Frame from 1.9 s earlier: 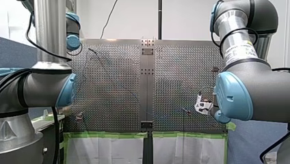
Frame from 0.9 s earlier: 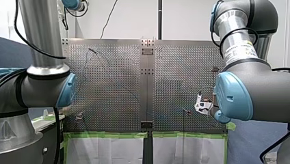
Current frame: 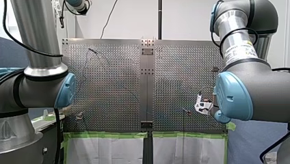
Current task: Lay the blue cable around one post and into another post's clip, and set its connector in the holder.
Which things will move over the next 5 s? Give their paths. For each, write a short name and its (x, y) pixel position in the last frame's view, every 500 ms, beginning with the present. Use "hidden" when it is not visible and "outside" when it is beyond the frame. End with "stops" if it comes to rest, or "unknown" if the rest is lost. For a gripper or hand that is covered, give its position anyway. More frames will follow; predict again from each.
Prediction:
robot's left gripper: (84, 10) (87, 22) (91, 34) (90, 38) (86, 40) (83, 39) (83, 39) (83, 39) (82, 39) (88, 40) (98, 52)

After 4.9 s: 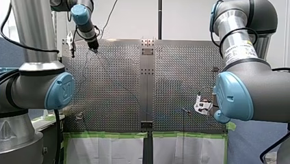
robot's left gripper: (96, 48) (109, 66) (118, 84) (130, 94) (139, 95) (141, 97) (144, 102) (147, 106) (148, 115) (150, 120) (153, 109)

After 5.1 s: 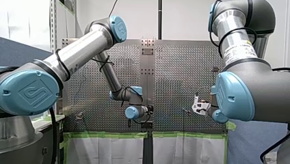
robot's left gripper: (153, 110) (154, 113) (157, 118) (155, 117) (155, 113) stops

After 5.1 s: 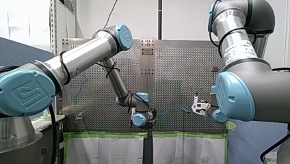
blue cable: (138, 101) (138, 101) (139, 101) (140, 101) (143, 100) (145, 99) (147, 101) (148, 101) stops
robot's left gripper: (154, 113) (155, 113) (156, 113) (162, 113) (167, 113) (174, 113) (177, 117) (176, 117) (175, 117) (177, 116) (179, 118)
robot's right gripper: (203, 105) (203, 105) (203, 105) (207, 106) (213, 107) (214, 108) (219, 110) (221, 111) (227, 114) (227, 117) (226, 117)

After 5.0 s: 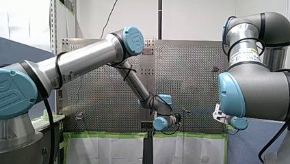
robot's left gripper: (179, 118) (178, 120) (175, 119) (177, 120) (179, 117) (182, 114) (187, 116) (183, 113) (178, 112) (176, 113) (174, 113)

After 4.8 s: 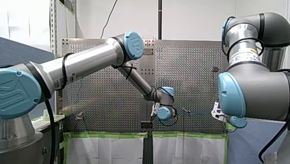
robot's left gripper: (174, 112) (174, 113) (173, 112) (173, 112) (175, 112) (182, 116) (186, 117) (185, 117) (183, 116) (182, 116) (185, 108)

